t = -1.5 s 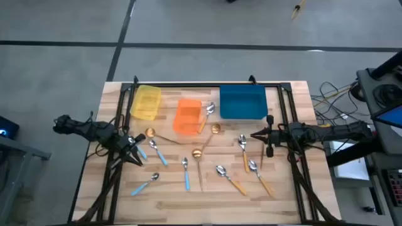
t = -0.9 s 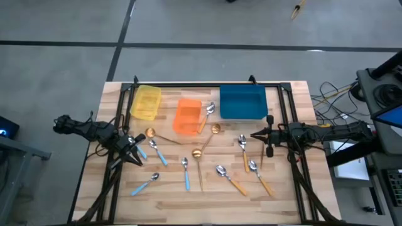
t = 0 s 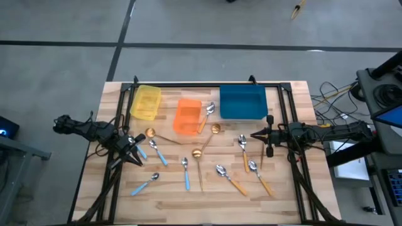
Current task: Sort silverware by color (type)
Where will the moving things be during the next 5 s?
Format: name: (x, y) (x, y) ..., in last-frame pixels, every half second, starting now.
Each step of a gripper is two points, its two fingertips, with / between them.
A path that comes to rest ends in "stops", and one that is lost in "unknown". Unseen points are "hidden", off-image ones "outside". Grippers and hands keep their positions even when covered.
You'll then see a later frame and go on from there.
robot's left gripper: (142, 166)/(142, 166) (142, 166)/(142, 166) (142, 166)/(142, 166) (142, 166)/(142, 166) (142, 166)/(142, 166) (131, 159)/(131, 159) (132, 158)/(132, 158) (149, 165)/(149, 165) (159, 166)/(159, 166) (170, 166)/(170, 166) (176, 139)/(176, 139)
robot's right gripper: (249, 138)/(249, 138) (249, 138)/(249, 138) (249, 138)/(249, 138) (249, 138)/(249, 138) (249, 138)/(249, 138) (249, 136)/(249, 136) (252, 131)/(252, 131) (245, 127)/(245, 127) (232, 135)/(232, 135) (227, 143)/(227, 143) (225, 141)/(225, 141)

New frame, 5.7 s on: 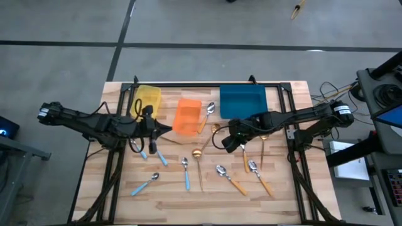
robot's left gripper: (172, 128)/(172, 128) (161, 125)/(161, 125) (155, 123)/(155, 123) (157, 123)/(157, 124) (158, 123)/(158, 123) stops
robot's right gripper: (229, 143)/(229, 143) (228, 139)/(228, 139) (237, 149)/(237, 149) (244, 152)/(244, 152) (244, 151)/(244, 151) (242, 150)/(243, 150) (238, 149)/(238, 149) (226, 149)/(226, 149) (208, 146)/(209, 145) (206, 146)/(211, 142) (230, 155)/(237, 153)

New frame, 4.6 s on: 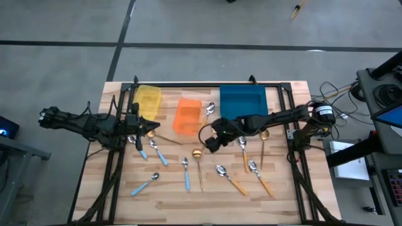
spoon with yellow-orange handle: (244, 151) (244, 151) (244, 151) (242, 151) (242, 151) (242, 151) (242, 151) (227, 144) (231, 120) (235, 100) (241, 94)
robot's left gripper: (160, 124)/(160, 124) (160, 124)/(160, 124) (160, 124)/(160, 124) (160, 124)/(160, 124) (160, 124)/(160, 124) (160, 124)/(160, 124) (160, 124)/(160, 124) (160, 124)/(160, 124) (160, 124)/(160, 124) (163, 127)/(163, 127) (171, 130)/(171, 131)
robot's right gripper: (206, 148)/(211, 145) (237, 152)/(244, 149) (243, 152)/(250, 149) (238, 149)/(241, 148) (238, 149)/(241, 148) (239, 149)/(241, 148) (239, 147)/(239, 147) (221, 138)/(221, 138) (219, 114)/(219, 114) (230, 97)/(230, 97) (237, 94)/(237, 94)

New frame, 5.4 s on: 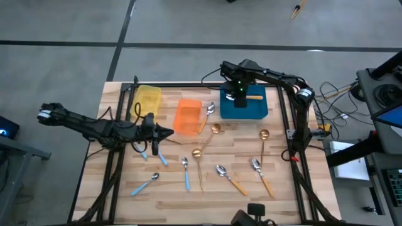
robot's left gripper: (174, 131)/(174, 132) (174, 131)/(175, 131) (174, 131)/(174, 131) (174, 131)/(174, 131) (176, 132)/(176, 132) (177, 134)/(177, 134) (180, 142)/(180, 142) (180, 152)/(180, 152) (177, 168)/(177, 169) (172, 176)/(172, 176) (166, 162)/(166, 162)
robot's right gripper: (239, 98)/(239, 97) (233, 96)/(233, 96) (234, 99)/(234, 99) (233, 99)/(233, 99) (233, 100)/(233, 99) (232, 97)/(232, 94) (212, 96)/(212, 94) (197, 120)/(197, 117) (199, 126)/(199, 123) (206, 120)/(206, 118) (208, 118)/(208, 116)

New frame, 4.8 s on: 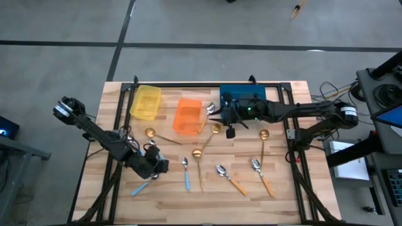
robot's left gripper: (167, 169)/(167, 170) (165, 157)/(166, 157) (158, 154)/(158, 154) (153, 150)/(153, 150) (153, 151)/(154, 151) (154, 151)/(160, 150) stops

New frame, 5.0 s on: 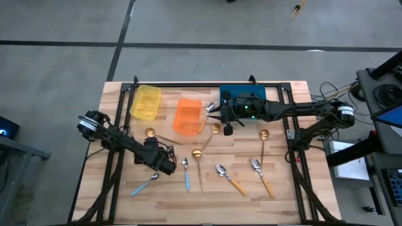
spoon with blue handle: hidden hidden hidden hidden hidden (172, 112) (176, 104) (179, 100) (184, 103) (189, 106) (191, 109)
robot's left gripper: (157, 151)/(158, 151) (156, 152)/(157, 152) (159, 147)/(159, 147) (161, 138)/(161, 138) (162, 128)/(162, 128) (171, 114)/(171, 114) (176, 102)/(177, 102) (180, 97)/(181, 97) (187, 101)/(188, 101) (191, 104)/(191, 104) (191, 108)/(191, 108)
robot's right gripper: (208, 116)/(208, 113) (208, 116)/(208, 113) (208, 116)/(208, 113) (209, 115)/(209, 113) (210, 113)/(210, 111) (211, 113)/(210, 111) (217, 112)/(217, 109) (220, 113)/(220, 110) (221, 113)/(221, 110) (224, 111)/(224, 109) (225, 112)/(225, 109)

